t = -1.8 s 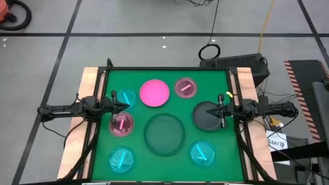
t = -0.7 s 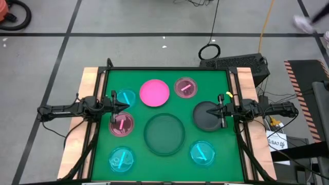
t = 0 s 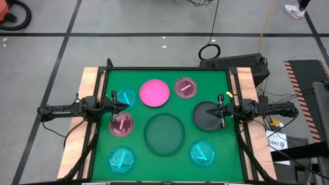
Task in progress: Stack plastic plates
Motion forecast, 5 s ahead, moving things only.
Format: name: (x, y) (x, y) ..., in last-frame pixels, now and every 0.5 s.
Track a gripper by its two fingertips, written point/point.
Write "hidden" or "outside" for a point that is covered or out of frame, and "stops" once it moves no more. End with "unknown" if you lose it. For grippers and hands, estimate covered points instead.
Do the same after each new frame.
robot's left gripper: (129, 106)/(129, 107) (129, 106)/(129, 107) (129, 106)/(129, 107) (129, 106)/(129, 107) (129, 106)/(129, 107) (129, 106)/(129, 107) (130, 106)/(130, 107) (128, 99)/(128, 100) (137, 88)/(137, 89) (154, 90)/(154, 91) (159, 98)/(160, 99)
robot's right gripper: (206, 112)/(206, 112) (206, 112)/(206, 112) (206, 112)/(206, 112) (207, 111)/(207, 111) (208, 99)/(208, 99) (201, 94)/(201, 94) (208, 94)/(208, 94) (217, 95)/(217, 95) (218, 92)/(218, 92) (220, 102)/(220, 102) (222, 112)/(223, 111)

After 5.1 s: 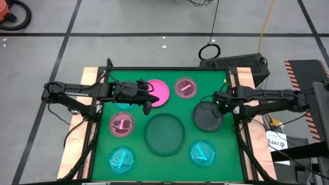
dark gray plastic plate: (208, 116) (208, 116) (207, 116) (202, 115) (199, 112) (192, 99) (184, 100) (177, 102) (176, 102) (176, 112) (164, 128)
robot's left gripper: (159, 98)/(160, 99) (159, 98)/(160, 98) (159, 98)/(159, 98) (158, 97)/(159, 98) (158, 94)/(158, 94) (157, 91)/(160, 93) (157, 96)/(163, 96) (161, 97)/(168, 97) (165, 97)/(165, 98) (165, 107)/(166, 107) (156, 119)/(157, 120)
robot's right gripper: (220, 112)/(222, 111) (216, 106)/(219, 104) (213, 106)/(215, 105) (211, 106)/(212, 106) (210, 104)/(210, 104) (206, 96)/(206, 96) (198, 98)/(198, 98) (191, 99)/(192, 99) (190, 99)/(191, 99) (199, 108)/(202, 105) (207, 108)/(208, 103)

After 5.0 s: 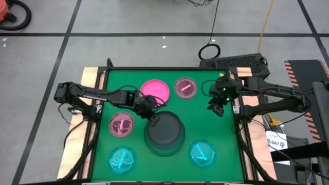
dark gray plastic plate: (164, 128) (164, 137) (163, 136) stops
bright pink plastic plate: (154, 93) (154, 93) (154, 93) (154, 93) (154, 93) (154, 93) (154, 93) (154, 92) (155, 92) (160, 90) (165, 89)
robot's left gripper: (156, 119)/(157, 120) (159, 128)/(159, 128) (157, 124)/(159, 126) (154, 118)/(159, 125) (159, 96)/(163, 102) (148, 74)/(153, 77) (142, 78)/(147, 81) (144, 82)/(148, 84) (147, 84)/(150, 85) (151, 85)/(152, 85) (154, 81)/(154, 81)
robot's right gripper: (207, 108)/(208, 103) (205, 108)/(206, 103) (202, 104)/(204, 100) (196, 101)/(199, 99) (196, 97)/(200, 96) (201, 99)/(205, 97) (202, 101)/(206, 97) (203, 105)/(206, 101) (200, 103)/(203, 100) (197, 101)/(200, 99) (194, 96)/(198, 96)

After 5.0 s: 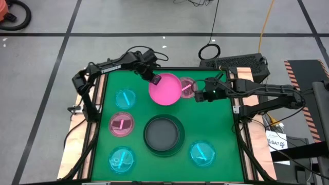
bright pink plastic plate: (165, 89) (170, 96) (176, 103) (175, 104) (178, 106) (178, 111) (166, 117) (164, 123) (164, 130) (164, 132) (163, 133)
robot's left gripper: (154, 81)/(154, 81) (160, 92)/(160, 93) (163, 95)/(163, 95) (162, 95)/(163, 95) (161, 99)/(166, 102) (143, 88)/(149, 95) (139, 82)/(144, 90) (136, 88)/(141, 96) (139, 93)/(143, 102) (142, 98)/(146, 106) (145, 107)/(148, 116)
robot's right gripper: (194, 96)/(198, 96) (190, 92)/(194, 91) (185, 99)/(189, 97) (185, 101)/(186, 100) (188, 101)/(188, 101) (191, 108)/(191, 108) (179, 115)/(180, 115) (171, 124)/(171, 124) (175, 129)/(176, 129) (176, 131)/(180, 129) (188, 126)/(191, 123)

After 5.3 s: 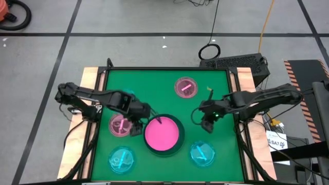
dark gray plastic plate: (161, 134) (161, 134) (161, 134) (161, 134) (164, 135) (166, 136) (164, 136) (162, 135) (161, 134) (169, 137) (172, 138)
bright pink plastic plate: (162, 134) (162, 134) (162, 134) (162, 134) (164, 134) (166, 135) (164, 135) (162, 134) (161, 134) (169, 137) (172, 138)
robot's left gripper: (142, 118)/(143, 127) (144, 130)/(144, 134) (145, 129)/(145, 132) (147, 131)/(147, 133) (146, 131)/(145, 133) (154, 132)/(154, 135) (152, 129)/(152, 131) (143, 128)/(143, 130) (146, 129)/(146, 131) (155, 131)/(156, 133) (161, 124)/(161, 126)
robot's right gripper: (200, 124)/(201, 120) (208, 120)/(209, 116) (212, 120)/(213, 116) (211, 119)/(212, 114) (211, 118)/(212, 114) (211, 118)/(212, 114) (211, 118)/(212, 114) (210, 118)/(211, 114) (210, 118)/(211, 114) (210, 118)/(211, 114) (204, 120)/(205, 116)

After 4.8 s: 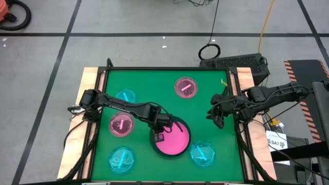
robot's left gripper: (161, 128)/(161, 130) (159, 122)/(159, 124) (149, 120)/(149, 123) (139, 117)/(139, 119) (138, 114)/(138, 116) (134, 114)/(136, 117) (126, 113)/(128, 117) (126, 108)/(127, 111) (132, 110)/(133, 113) (127, 115)/(129, 117) (126, 119)/(128, 122)
robot's right gripper: (206, 118)/(207, 114) (196, 127)/(197, 123) (189, 136)/(189, 136) (185, 137)/(185, 137) (191, 135)/(191, 135) (206, 137)/(206, 136) (209, 141)/(210, 139) (208, 144)/(210, 141) stops

